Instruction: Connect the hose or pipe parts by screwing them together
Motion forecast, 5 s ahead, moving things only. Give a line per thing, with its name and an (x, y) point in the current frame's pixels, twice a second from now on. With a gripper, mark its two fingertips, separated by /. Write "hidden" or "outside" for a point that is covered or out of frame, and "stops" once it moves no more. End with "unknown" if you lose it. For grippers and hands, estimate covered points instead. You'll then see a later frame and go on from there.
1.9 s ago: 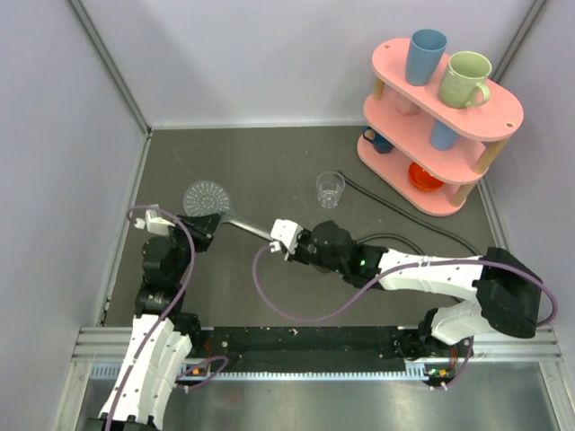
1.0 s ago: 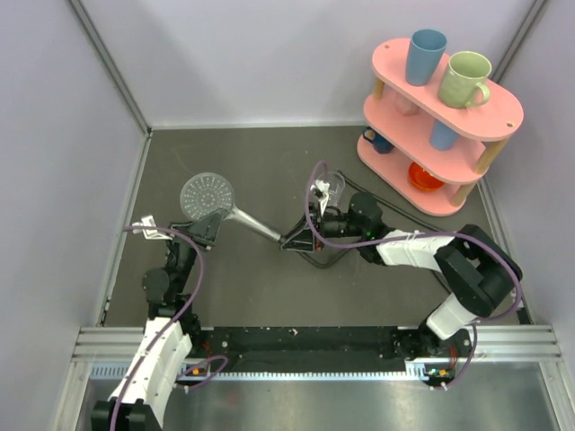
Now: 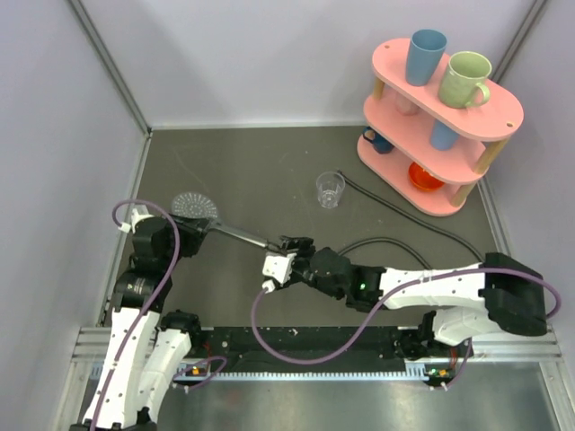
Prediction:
grey shower head: (216, 219) (216, 219) (219, 213) (223, 207) (227, 209) (223, 216) (223, 226) (223, 223) (232, 214) (230, 212) (226, 218)
robot's left gripper: (206, 225)/(208, 219) (207, 229)/(209, 223) (212, 222)/(214, 217) (223, 213)/(224, 211) (226, 214)/(228, 212) (215, 223)/(218, 217) (215, 234)/(217, 228) (217, 231)/(219, 226) (229, 220)/(230, 217) (230, 218)/(231, 216) (223, 229)/(224, 224)
robot's right gripper: (275, 258)/(280, 237) (271, 248)/(273, 239) (274, 242)/(275, 239) (281, 238)/(282, 235) (282, 245)/(285, 232) (277, 263)/(283, 239) (276, 261)/(280, 246) (279, 251)/(280, 247) (286, 246)/(287, 243) (287, 240)/(288, 235) (285, 249)/(292, 230)

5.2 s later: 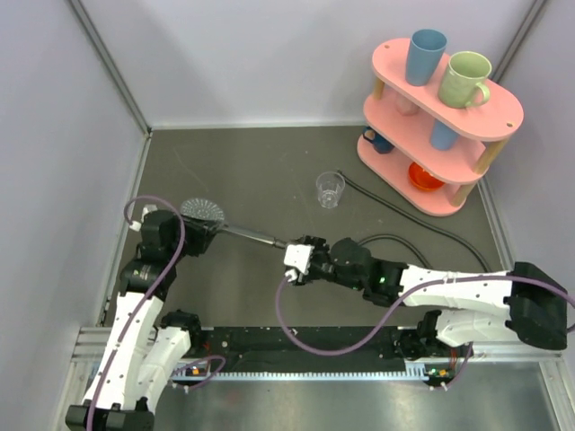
grey shower head: (225, 221) (223, 233) (220, 228) (224, 217) (232, 212) (230, 212) (223, 217) (221, 225) (223, 214) (229, 209) (225, 213)
robot's left gripper: (215, 229)/(217, 223) (214, 243)/(216, 236) (211, 240)/(213, 234) (224, 224)/(226, 221) (232, 219)/(234, 218) (231, 216)/(233, 214) (215, 230)/(217, 224) (213, 235)/(215, 229) (226, 222)/(228, 219) (230, 214)/(232, 213) (219, 221)/(222, 217)
robot's right gripper: (286, 262)/(291, 241) (277, 257)/(279, 240) (272, 248)/(273, 245) (281, 242)/(282, 238) (284, 255)/(284, 252) (282, 266)/(285, 249) (273, 265)/(278, 241) (278, 245)/(279, 240) (282, 245)/(284, 240) (282, 251)/(282, 247) (287, 237)/(294, 216)

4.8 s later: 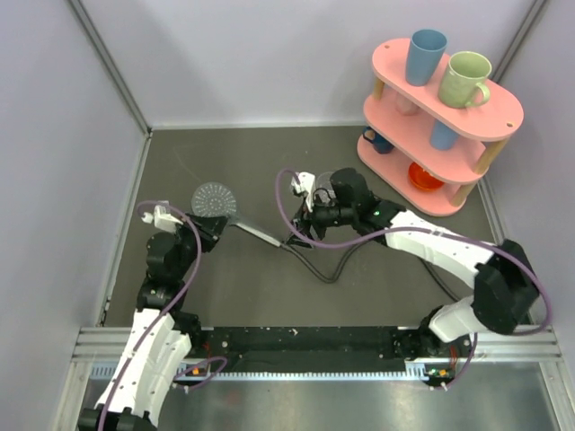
grey shower head: (228, 211) (221, 219) (223, 223) (226, 220) (230, 210) (233, 218) (222, 224) (223, 227) (224, 217) stops
robot's left gripper: (225, 218)/(228, 215) (212, 225)/(214, 219) (215, 234)/(217, 228) (228, 228)/(229, 224) (231, 215)/(232, 214) (228, 225)/(229, 221) (216, 232)/(218, 226) (215, 238)/(216, 232) (224, 227)/(225, 224) (222, 223)/(224, 221) (215, 226)/(217, 221)
robot's right gripper: (285, 242)/(291, 224) (280, 254)/(286, 230) (279, 251)/(280, 245) (286, 248)/(288, 243) (285, 251)/(286, 247) (289, 248)/(294, 231) (281, 258)/(286, 237) (277, 247)/(278, 244) (281, 245)/(283, 241) (278, 253)/(280, 243) (280, 247)/(287, 223)

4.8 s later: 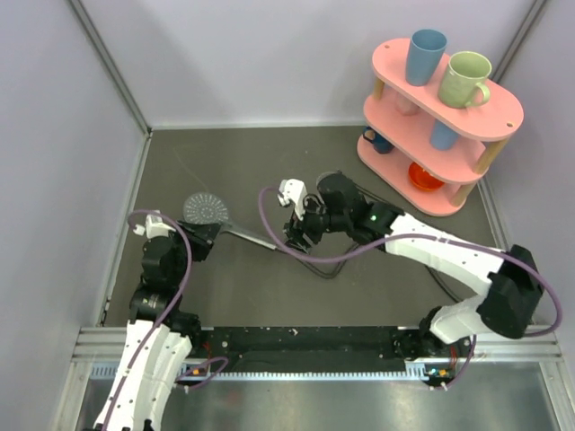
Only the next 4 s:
grey shower head: (223, 218) (222, 219) (222, 219) (233, 214) (247, 221) (253, 228) stops
robot's left gripper: (218, 227)/(221, 223) (215, 231)/(217, 226) (215, 230)/(217, 225) (233, 220)/(234, 217) (242, 229)/(244, 225) (244, 231)/(255, 219) (221, 218)/(241, 203) (225, 205)/(242, 212) (225, 208)/(242, 220)
robot's right gripper: (283, 244)/(290, 223) (275, 254)/(280, 232) (277, 248)/(279, 243) (288, 249)/(289, 245) (300, 241)/(316, 214) (317, 237)/(340, 214) (330, 226)/(359, 210) (347, 214)/(378, 201) (347, 210)/(378, 197)

